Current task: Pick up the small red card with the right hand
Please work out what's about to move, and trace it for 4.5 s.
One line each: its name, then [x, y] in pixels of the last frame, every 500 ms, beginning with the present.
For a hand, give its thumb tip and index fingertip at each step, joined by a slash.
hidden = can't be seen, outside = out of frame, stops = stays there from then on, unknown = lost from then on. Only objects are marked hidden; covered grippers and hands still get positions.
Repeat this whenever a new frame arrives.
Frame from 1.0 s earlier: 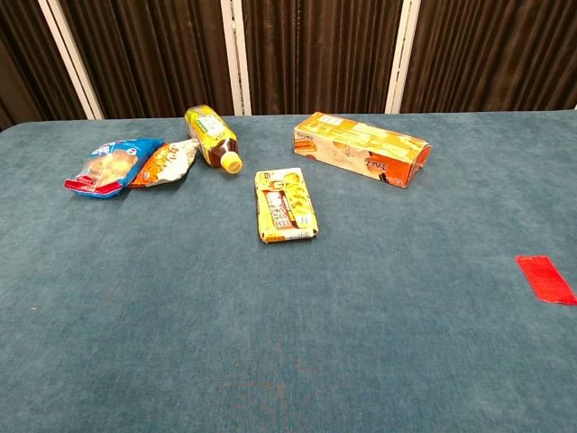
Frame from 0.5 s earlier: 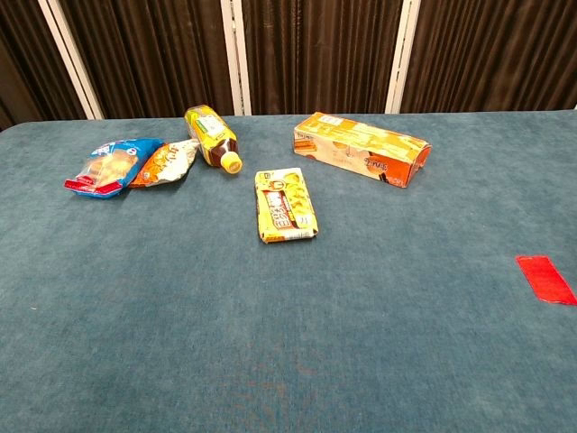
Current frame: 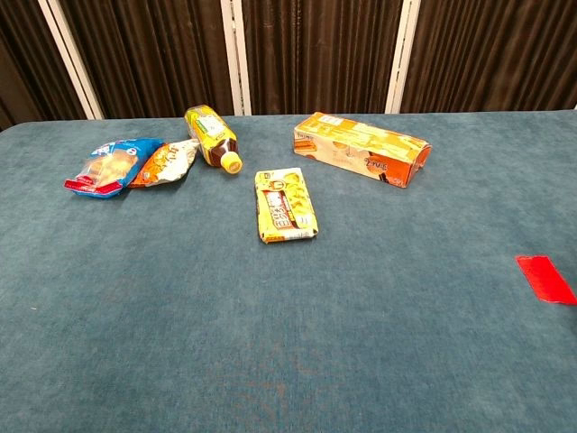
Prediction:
small red card: [546, 280] [546, 280] [546, 280] [544, 277] [542, 274] [542, 272] [533, 251] [515, 218] [501, 161] hidden
right robot hand: outside [568, 308]/[574, 281] [559, 308]/[568, 284] [551, 297]/[560, 283] [551, 289]/[559, 283] [552, 282]/[560, 279] [540, 242]/[550, 242] [516, 192]/[526, 190] [507, 138]/[517, 137] outside

